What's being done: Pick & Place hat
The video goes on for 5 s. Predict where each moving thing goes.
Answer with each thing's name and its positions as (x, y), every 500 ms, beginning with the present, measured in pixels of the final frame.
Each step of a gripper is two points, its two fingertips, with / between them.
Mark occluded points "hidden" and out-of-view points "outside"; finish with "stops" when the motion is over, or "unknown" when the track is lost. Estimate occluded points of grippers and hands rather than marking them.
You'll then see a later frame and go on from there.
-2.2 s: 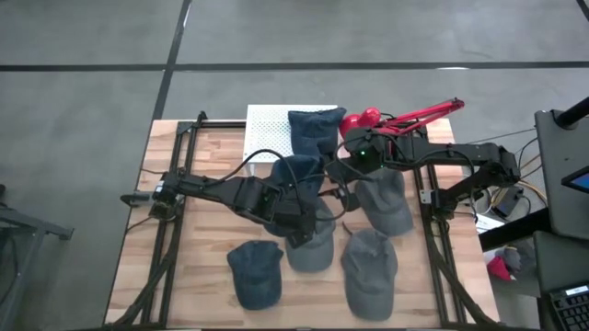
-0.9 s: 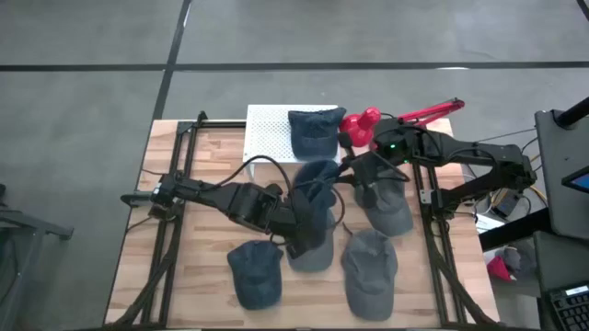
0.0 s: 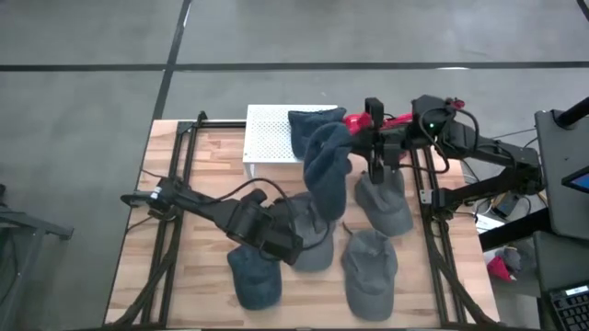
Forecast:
dark blue cap: (328, 169) (328, 147) (320, 131) (309, 115) (300, 110) (294, 111) (294, 114) (295, 118) (297, 122) (304, 122) (311, 120)
robot's left gripper: (280, 217)/(284, 223) (269, 203)/(274, 209) (260, 188)/(264, 194) (253, 185)/(255, 191) stops
robot's right gripper: (336, 148)/(336, 148) (336, 123)/(336, 123) (328, 102)/(328, 101) (318, 86)/(318, 85) (302, 79)/(302, 79) (295, 82)/(295, 82) (292, 86)/(292, 86) (292, 91)/(292, 91) (300, 97)/(300, 97) (311, 94)/(311, 94) (322, 92)/(322, 92)

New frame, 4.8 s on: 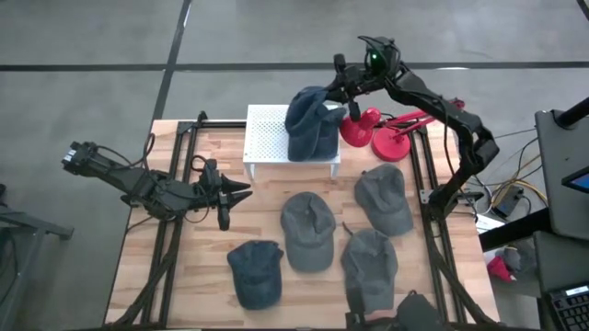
dark blue cap: (308, 122) (314, 120) (318, 120) (320, 119) (320, 119) (320, 116) (319, 113) (318, 116) (317, 119) stops
robot's right gripper: (317, 96)/(317, 96) (328, 95)/(328, 95) (334, 93)/(334, 93) (336, 98)/(336, 98) (336, 99)/(336, 96) (338, 92)/(338, 83) (341, 81)/(343, 70) (342, 80)/(344, 69) (324, 103)/(323, 92) (321, 116)/(320, 108) (327, 123)/(326, 116)

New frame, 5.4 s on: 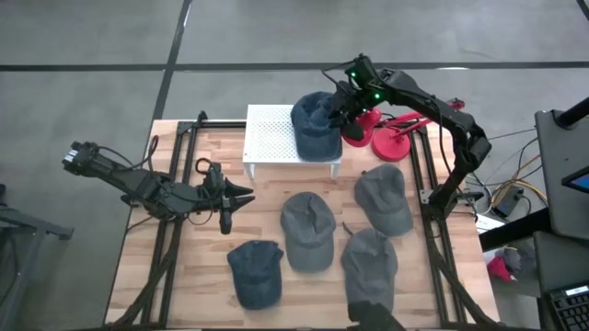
robot's left gripper: (253, 191)/(254, 197) (253, 192)/(254, 198) (253, 193)/(254, 199) (253, 197)/(254, 203) (252, 203)/(252, 209) (244, 206)/(243, 213) (238, 203)/(237, 210) (237, 205)/(236, 211) (237, 205)/(236, 212) (236, 209)/(235, 216) (236, 212)/(234, 219)
robot's right gripper: (328, 128)/(327, 121) (330, 124)/(329, 116) (345, 141)/(344, 135) (369, 156)/(368, 151) (394, 169)/(394, 164) (403, 193)/(402, 190) (395, 191)/(395, 188) (398, 188)/(400, 186) (399, 197)/(402, 194) (397, 200)/(405, 194) (392, 202)/(402, 196)

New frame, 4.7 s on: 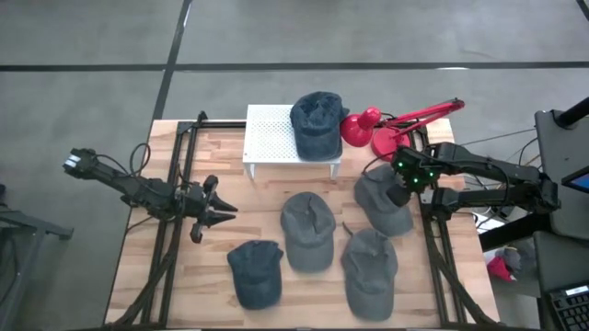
gray cap: (384, 200) (384, 200) (384, 200) (387, 203) (390, 205) (386, 201) (385, 196) (386, 190) (388, 184) (387, 186) (386, 191)
robot's right gripper: (396, 200)/(405, 194) (386, 205)/(397, 199) (383, 206)/(394, 200) (387, 211)/(399, 205) (391, 214)/(399, 211) (389, 210)/(390, 210) (383, 201)/(383, 201) (391, 193)/(391, 193) (395, 187)/(395, 187) (395, 191)/(395, 191) (389, 193)/(389, 192)

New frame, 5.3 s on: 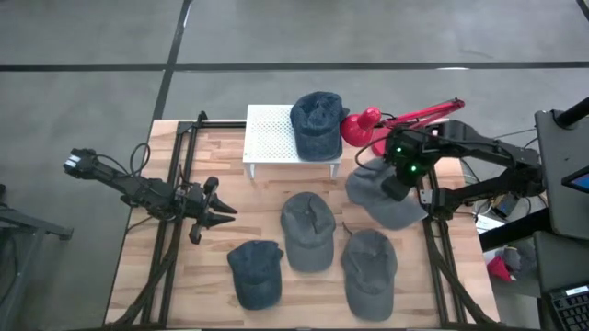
gray cap: (385, 193) (366, 206) (356, 211) (365, 207) (371, 200) (370, 199) (370, 202) stops
robot's left gripper: (236, 213)/(234, 219) (236, 213)/(234, 219) (236, 212)/(234, 217) (236, 212)/(234, 217) (236, 213)/(234, 217) (236, 213)/(235, 217) (236, 213)/(235, 217) (235, 217)/(233, 221) (238, 243)/(238, 245) (237, 252)/(241, 255) (244, 259)/(249, 261)
robot's right gripper: (389, 197)/(390, 197) (362, 210)/(362, 210) (362, 211)/(362, 211) (372, 211)/(372, 211) (374, 203)/(374, 203) (373, 205)/(373, 205) (371, 214)/(376, 209) (371, 207)/(378, 200) (373, 196)/(379, 189) (372, 192)/(377, 185) (371, 191)/(375, 184)

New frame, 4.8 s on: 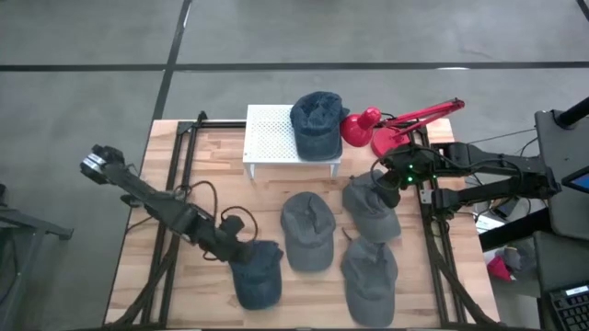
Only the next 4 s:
dark blue cap: (256, 274) (256, 274) (256, 274) (257, 272) (258, 271) (259, 265) (263, 257) (277, 228) (289, 207)
robot's left gripper: (243, 257)/(248, 259) (240, 267)/(245, 269) (240, 265)/(248, 267) (239, 265)/(254, 268) (242, 261)/(255, 264) (249, 259)/(250, 259) (260, 246)/(260, 246) (269, 218)/(269, 218) (279, 197)/(279, 197)
robot's right gripper: (371, 191)/(375, 184) (371, 192)/(375, 184) (371, 192)/(375, 184) (368, 189)/(372, 180) (367, 188)/(370, 180) (367, 188)/(370, 180) (363, 189)/(366, 181) (347, 193)/(345, 184) (329, 199)/(324, 184)

